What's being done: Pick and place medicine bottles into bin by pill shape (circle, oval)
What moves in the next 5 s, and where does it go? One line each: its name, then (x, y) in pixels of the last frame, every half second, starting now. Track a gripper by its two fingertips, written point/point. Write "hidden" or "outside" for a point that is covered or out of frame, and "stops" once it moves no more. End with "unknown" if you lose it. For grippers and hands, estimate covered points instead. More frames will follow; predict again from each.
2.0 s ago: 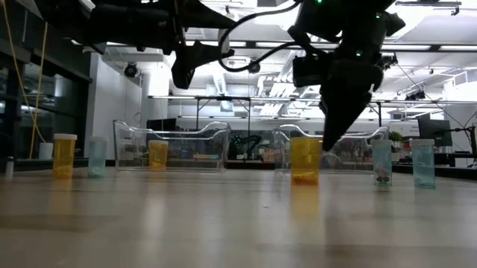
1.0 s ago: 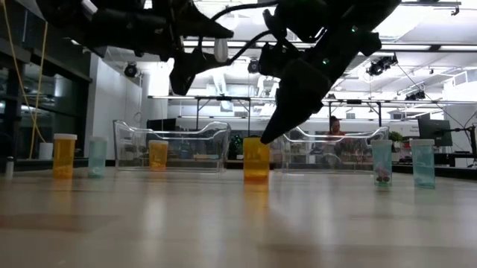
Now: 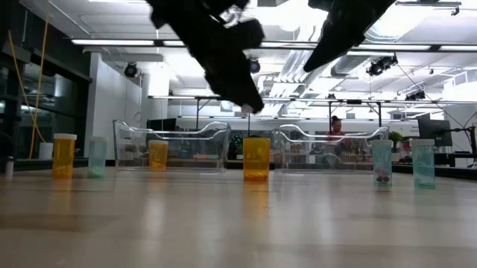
white bottle cap: (248, 103) (253, 110) (257, 116) (254, 124) (252, 127) (252, 128) stops
robot's left gripper: (258, 115)/(262, 113) (265, 117)/(264, 119) (262, 126)/(258, 128) (258, 131)/(256, 131) (259, 134)/(255, 134) (258, 137)/(254, 138) (257, 138)/(253, 140) (259, 137)/(256, 139) (256, 139)/(252, 141) stops
robot's right gripper: (305, 70)/(305, 70) (309, 74)/(309, 74) (314, 78)/(314, 78) (314, 78)/(314, 78) (314, 78)/(314, 78) (314, 78)/(314, 78) (314, 78)/(314, 78) (312, 77)/(312, 77) (287, 138)/(287, 138) (290, 146)/(290, 146) (271, 161)/(271, 161)

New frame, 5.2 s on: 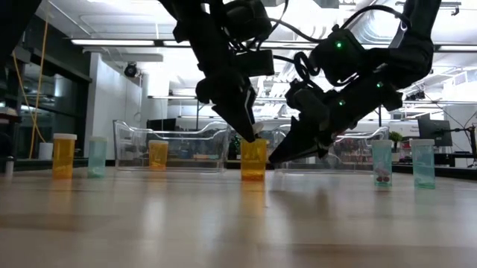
orange pill bottle: (253, 159) (250, 159) (245, 159) (239, 159) stops
white bottle cap: (250, 130) (246, 133) (242, 134) (237, 137) (235, 139) (235, 139) (237, 140) stops
robot's left gripper: (256, 139)/(253, 141) (252, 140)/(248, 144) (248, 141)/(244, 145) (241, 146)/(237, 150) (235, 147)/(231, 152) (240, 146)/(236, 152) (245, 142)/(242, 147) (241, 145)/(239, 150) stops
robot's right gripper: (270, 160)/(270, 160) (265, 153)/(265, 153) (257, 145)/(257, 145) (261, 152)/(261, 152) (260, 150)/(260, 150) (236, 112)/(236, 112) (239, 126)/(239, 126) (240, 144)/(240, 144) (245, 136)/(245, 136) (284, 114)/(284, 114) (249, 133)/(249, 133)

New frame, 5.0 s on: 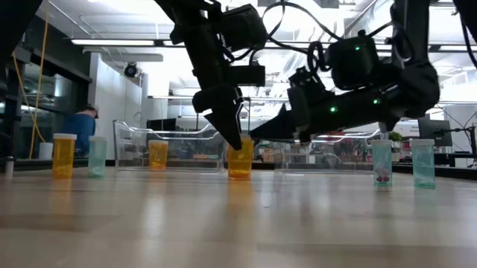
robot's left gripper: (241, 145)/(239, 149) (242, 145)/(240, 149) (241, 145)/(239, 150) (239, 144)/(235, 150) (220, 127)/(215, 130) (206, 147)/(201, 153) (215, 125)/(215, 127) (218, 139)/(218, 139) (220, 139)/(220, 139) (222, 138)/(222, 138) (224, 136)/(224, 136)
robot's right gripper: (249, 133)/(249, 133) (233, 133)/(233, 133) (235, 142)/(235, 142) (235, 143)/(235, 143) (234, 140)/(234, 140) (234, 140)/(234, 140) (234, 139)/(234, 139) (234, 139)/(234, 139) (233, 136)/(233, 136) stops

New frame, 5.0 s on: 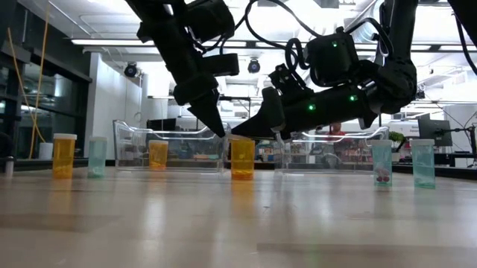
white bottle cap: (238, 137) (238, 136) (205, 157) (184, 173) stops
robot's left gripper: (224, 136)/(224, 136) (227, 135)/(227, 135) (224, 135)/(224, 135) (207, 131)/(207, 131) (189, 149)/(187, 150) (187, 163)/(180, 172) (186, 172)/(184, 174) (183, 176)/(181, 178) (199, 128)/(199, 128) (189, 145)/(189, 146) (184, 164)/(189, 165)
robot's right gripper: (234, 134)/(234, 134) (234, 130)/(234, 130) (234, 124)/(234, 124) (247, 103)/(247, 103) (257, 101)/(257, 101) (258, 102)/(258, 102) (258, 103)/(258, 103) (258, 103)/(258, 103) (255, 102)/(255, 102) (255, 103)/(255, 103) (256, 106)/(256, 106)

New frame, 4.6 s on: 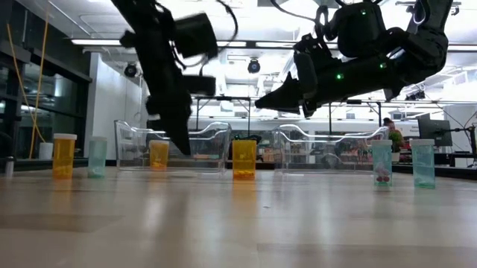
white bottle cap: (183, 174) (183, 174) (183, 174) (183, 174) (183, 174) (183, 174) (190, 151) (206, 91) (217, 50) (215, 39) (215, 29)
robot's left gripper: (188, 156)/(188, 157) (183, 165)/(189, 165) (183, 160)/(186, 161) (176, 170)/(170, 172) (181, 171)/(176, 173) (177, 182)/(173, 184) (184, 155)/(184, 155) (209, 82)/(209, 82) (214, 37)/(214, 37) (213, 23)/(213, 23) (213, 18)/(213, 18)
robot's right gripper: (255, 104)/(255, 104) (256, 106)/(256, 106) (256, 106)/(256, 106) (257, 107)/(257, 107) (257, 107)/(257, 107) (256, 107)/(256, 107) (257, 108)/(257, 108) (252, 102)/(252, 102) (225, 62)/(235, 63) (211, 45)/(222, 43) (204, 36)/(215, 32)

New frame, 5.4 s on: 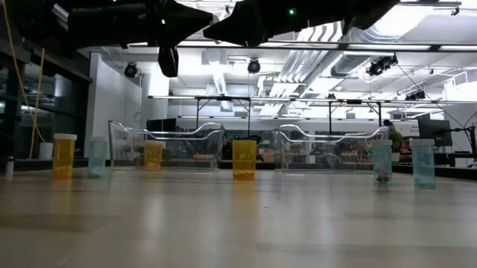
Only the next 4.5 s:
white bottle cap: (215, 28) (215, 28) (231, 43) (241, 75) (248, 117) (247, 129) (247, 138) stops
robot's left gripper: (213, 19)/(213, 19) (213, 20)/(213, 19) (214, 30)/(213, 15) (205, 31)/(204, 12) (200, 33)/(198, 14) (181, 34)/(179, 17) (181, 34)/(180, 17) (181, 34)/(180, 17) (184, 44)/(184, 28) (178, 79)/(178, 66)
robot's right gripper: (205, 31)/(214, 28) (206, 31)/(213, 28) (211, 34)/(218, 31) (257, 86)/(261, 89) (242, 120)/(248, 124) (241, 129)/(248, 133) (242, 142)/(249, 144) (236, 137)/(243, 139) (240, 145)/(247, 146) (238, 141)/(246, 144)

